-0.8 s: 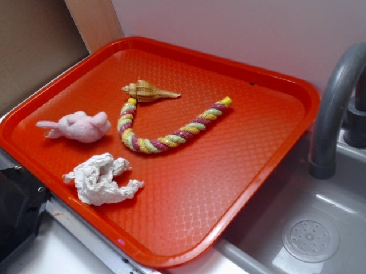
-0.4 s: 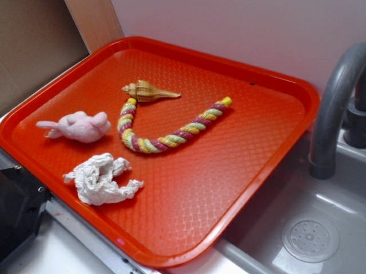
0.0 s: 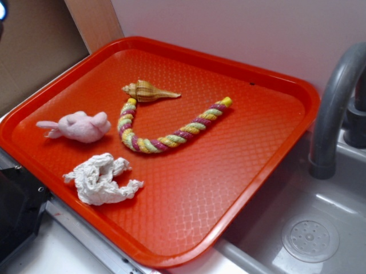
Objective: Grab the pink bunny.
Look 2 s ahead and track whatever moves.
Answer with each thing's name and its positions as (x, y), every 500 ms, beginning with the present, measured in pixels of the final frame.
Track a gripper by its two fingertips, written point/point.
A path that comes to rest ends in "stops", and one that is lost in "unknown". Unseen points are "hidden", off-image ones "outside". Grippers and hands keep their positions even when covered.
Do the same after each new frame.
black robot gripper: outside outside (36, 108)/(60, 73) (50, 129)/(66, 96) (64, 150)/(71, 119)

